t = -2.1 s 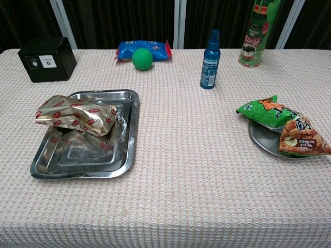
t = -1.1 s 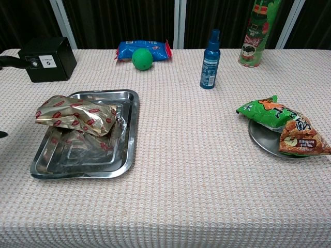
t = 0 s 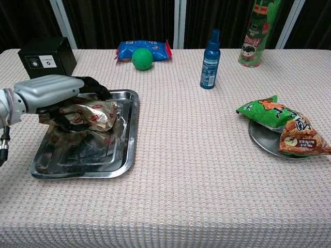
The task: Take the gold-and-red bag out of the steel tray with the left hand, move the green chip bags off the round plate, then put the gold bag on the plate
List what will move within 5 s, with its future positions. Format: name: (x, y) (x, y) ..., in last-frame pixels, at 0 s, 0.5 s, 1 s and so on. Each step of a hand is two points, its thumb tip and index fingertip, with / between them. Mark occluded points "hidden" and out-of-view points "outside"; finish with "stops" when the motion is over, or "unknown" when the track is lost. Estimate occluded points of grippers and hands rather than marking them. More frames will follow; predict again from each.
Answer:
gold-and-red foil bag: (79, 114) (80, 109) (127, 87) (168, 86) (169, 102) stops
green-and-orange chip bag: (285, 127) (285, 127) (285, 127) (285, 127) (285, 127) (285, 126) (287, 128) (291, 129) (256, 108) (192, 133) (188, 146)
round steel plate: (283, 135) (283, 135) (283, 135) (283, 135) (283, 135) (283, 135) (284, 136) (288, 140) stops
left robot hand: (87, 126)/(110, 98) (93, 114)/(105, 94) (139, 94)/(151, 71) (171, 93)/(187, 65) (124, 108)/(153, 54) (23, 112)/(46, 48) outside outside outside outside outside
right robot hand: outside outside outside outside outside outside (282, 146)/(268, 94) (270, 122)/(263, 102) (231, 98)/(224, 77) (178, 119)/(164, 88) (192, 107)/(166, 36)

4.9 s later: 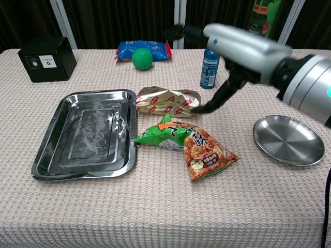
gold-and-red foil bag: (169, 102) (169, 102) (170, 99) (190, 89) (262, 102) (284, 120) (279, 129) stops
green-and-orange chip bag: (188, 146) (188, 146) (188, 146) (188, 146) (188, 146) (188, 146) (188, 146) (188, 146) (188, 146) (183, 143) (170, 133)
left robot hand: outside outside outside outside outside outside outside (78, 154)/(124, 80) (165, 170)/(214, 109) (174, 159)/(206, 122) (171, 135)/(184, 116)
right robot hand: (192, 111)/(165, 35) (188, 101)/(165, 47) (174, 111)/(158, 77) (190, 96)/(185, 72) (262, 110)/(257, 81) (291, 127)/(272, 78) (320, 90)/(310, 16) outside outside outside outside

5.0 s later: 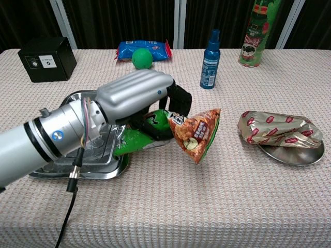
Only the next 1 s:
green-and-orange chip bag: (170, 133) (88, 104) (83, 123)
left robot hand: (171, 135)/(184, 116) (91, 106)/(102, 87) (60, 121)/(86, 65)

